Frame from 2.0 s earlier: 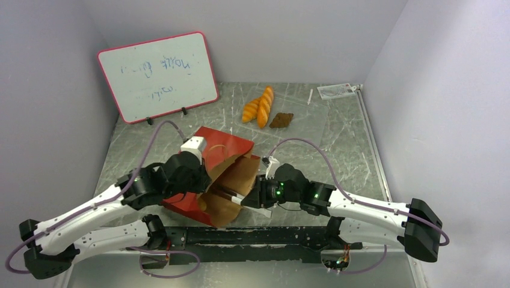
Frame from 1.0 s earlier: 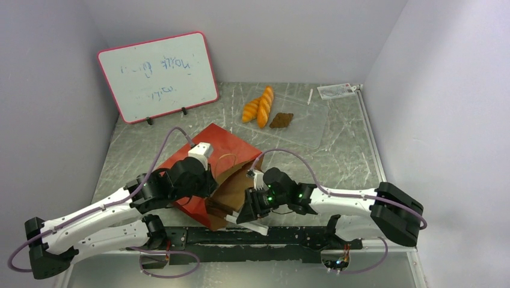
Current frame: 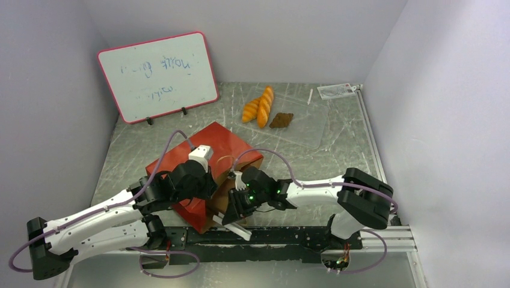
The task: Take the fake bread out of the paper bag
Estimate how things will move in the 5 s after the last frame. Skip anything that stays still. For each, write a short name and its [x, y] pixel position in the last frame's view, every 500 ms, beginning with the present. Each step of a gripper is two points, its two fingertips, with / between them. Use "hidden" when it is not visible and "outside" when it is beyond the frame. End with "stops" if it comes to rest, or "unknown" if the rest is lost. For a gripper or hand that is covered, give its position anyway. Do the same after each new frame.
red paper bag: [205, 174] [204, 170] [200, 172] [196, 173] [192, 171] [188, 170] [180, 172] [176, 173] [177, 172] [181, 171] [188, 172]
metal tongs with white handle: [222, 220] [225, 213] [233, 212] [241, 210] [254, 209] [263, 200] [260, 176] [273, 156] [291, 139] [302, 135] [302, 135]
small bread roll: hidden hidden hidden [204, 185] [216, 184] [222, 177] [225, 152] [254, 129] [287, 113] [303, 109] [303, 108]
robot's left gripper: [218, 187]/[218, 187] [212, 180]/[212, 180] [205, 179]/[205, 179] [201, 180]/[201, 180] [196, 177]/[196, 177] [193, 174]/[193, 174] [187, 178]/[187, 178] [179, 177]/[179, 177] [184, 174]/[184, 174] [192, 173]/[192, 173] [196, 174]/[196, 174]
robot's right gripper: [224, 222]/[227, 221] [228, 216]/[232, 215] [236, 214]/[240, 212] [246, 214]/[250, 212] [261, 215]/[265, 213] [269, 204]/[274, 202] [266, 180]/[271, 179] [272, 161]/[278, 161] [292, 135]/[299, 137] [303, 135]/[309, 136] [300, 135]/[306, 136]

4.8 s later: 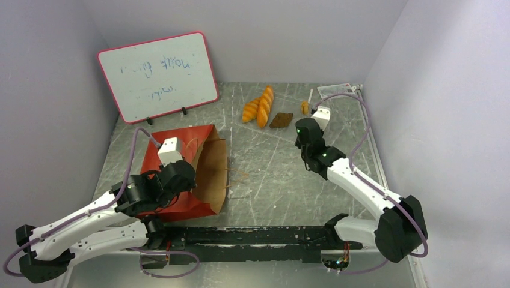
red paper bag: [185, 172] [196, 173] [201, 171] stops
metal tongs with white handle: [304, 134] [298, 138] [295, 145] [294, 148] [294, 150] [296, 154] [290, 157] [282, 164] [273, 172] [261, 180] [247, 183]
robot's left gripper: [194, 174]/[194, 174] [205, 175]/[205, 175] [209, 174]/[209, 174] stops
robot's right gripper: [302, 134]/[308, 136] [296, 139]/[302, 140] [293, 149]/[298, 151] [291, 155]/[298, 158] [293, 155]/[300, 158] [295, 159]/[302, 162] [292, 159]/[298, 161] [287, 165]/[292, 165] [283, 174]/[287, 173] [269, 183]/[273, 183] [252, 186]/[257, 186]

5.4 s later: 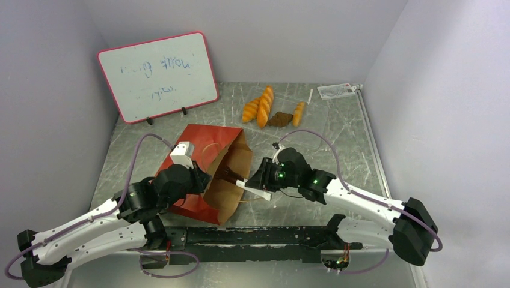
red paper bag: [204, 172] [205, 172] [206, 173] [207, 173] [209, 174] [197, 171] [191, 169] [194, 169] [197, 170] stops
metal tongs with white handle: [241, 182] [236, 183] [232, 182] [229, 184] [228, 182] [240, 179] [260, 172] [274, 149] [287, 139] [300, 133] [302, 135]
golden bread slice: hidden hidden hidden hidden hidden [222, 158] [244, 149] [268, 122] [288, 113] [308, 110] [311, 116]
robot's right gripper: [246, 184]/[252, 186] [242, 183]/[248, 186] [238, 184]/[243, 188] [234, 186]/[239, 190] [233, 186]/[235, 189] [245, 182]/[248, 184] [265, 177]/[268, 179] [275, 152]/[279, 155] [291, 131]/[296, 134] [299, 136]/[304, 138] [301, 141]/[305, 143]

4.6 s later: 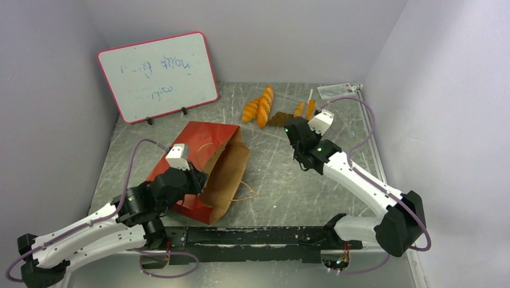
metal tongs with white handle: [301, 133] [303, 136] [300, 134] [299, 134] [297, 130] [279, 141] [264, 156] [258, 166] [253, 176] [233, 189] [217, 187]
robot's left gripper: [207, 175]/[207, 175] [206, 176]/[206, 176] [207, 177]/[207, 177] [208, 177]/[208, 177] [208, 177]/[208, 177] [208, 177]/[208, 177] [199, 171]/[199, 171] [199, 171]/[199, 171] [196, 172]/[196, 172] [197, 174]/[197, 174] [201, 177]/[201, 177]
robot's right gripper: [300, 137]/[305, 139] [302, 141]/[306, 143] [298, 138]/[305, 142] [300, 137]/[307, 141] [295, 132]/[303, 136] [289, 131]/[296, 134] [260, 163]/[266, 163] [255, 181]/[261, 180] [259, 179]/[265, 178] [235, 199]/[241, 197] [221, 187]/[227, 186]

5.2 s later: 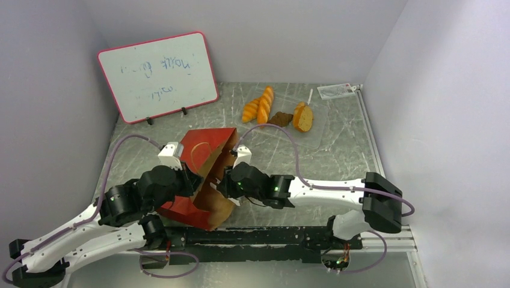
red paper bag: [202, 177] [205, 176] [203, 174] [197, 172] [192, 169] [190, 165] [184, 165] [179, 165] [174, 165] [174, 167] [177, 169]
metal tongs with white handle: [214, 184] [211, 177] [205, 179] [211, 177] [216, 178] [223, 188] [233, 191] [236, 185] [240, 178] [259, 154] [288, 134]
golden bread slice: hidden hidden hidden hidden hidden hidden [199, 167] [203, 155] [208, 143] [240, 114] [285, 98]
robot's left gripper: [203, 178]/[203, 178] [205, 179]/[205, 179] [204, 179]/[204, 179] [200, 176]/[200, 176] [199, 170]/[199, 170] [195, 166]/[195, 166] [186, 166]/[186, 166] [178, 166]/[178, 166] [177, 167]/[177, 167] [177, 170]/[177, 170] [179, 172]/[179, 172]
robot's right gripper: [219, 187]/[224, 185] [212, 182]/[218, 180] [209, 181]/[212, 180] [216, 178]/[219, 176] [222, 182]/[225, 180] [229, 193]/[233, 191] [240, 198]/[244, 196] [241, 202]/[245, 199] [245, 189]/[250, 187] [264, 161]/[269, 160] [291, 133]/[296, 134]

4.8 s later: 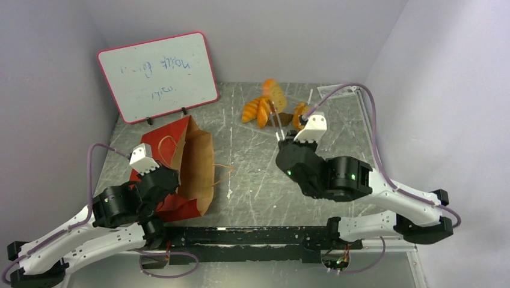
red paper bag: [175, 169] [182, 169] [186, 167] [190, 166] [194, 164] [195, 163] stops
metal tongs with white handle: [280, 136] [301, 129] [309, 129] [314, 130] [318, 132] [320, 135] [321, 137] [320, 139] [319, 142] stops
golden bread slice: [274, 95] [302, 103] hidden hidden hidden hidden hidden hidden hidden hidden [331, 127]
robot's left gripper: [177, 171]/[177, 171] [181, 170]/[181, 170] [182, 169]/[182, 169] [184, 168]/[184, 168] [188, 165]/[188, 165] stops
robot's right gripper: [282, 142]/[287, 142] [299, 128]/[303, 129] [303, 126]/[308, 127] [309, 132]/[313, 133] [311, 133]/[317, 137] [314, 139]/[320, 143] [313, 142]/[320, 146] [312, 147]/[320, 150] [318, 149]/[320, 150] [319, 145]/[319, 145] [323, 149]/[325, 150]

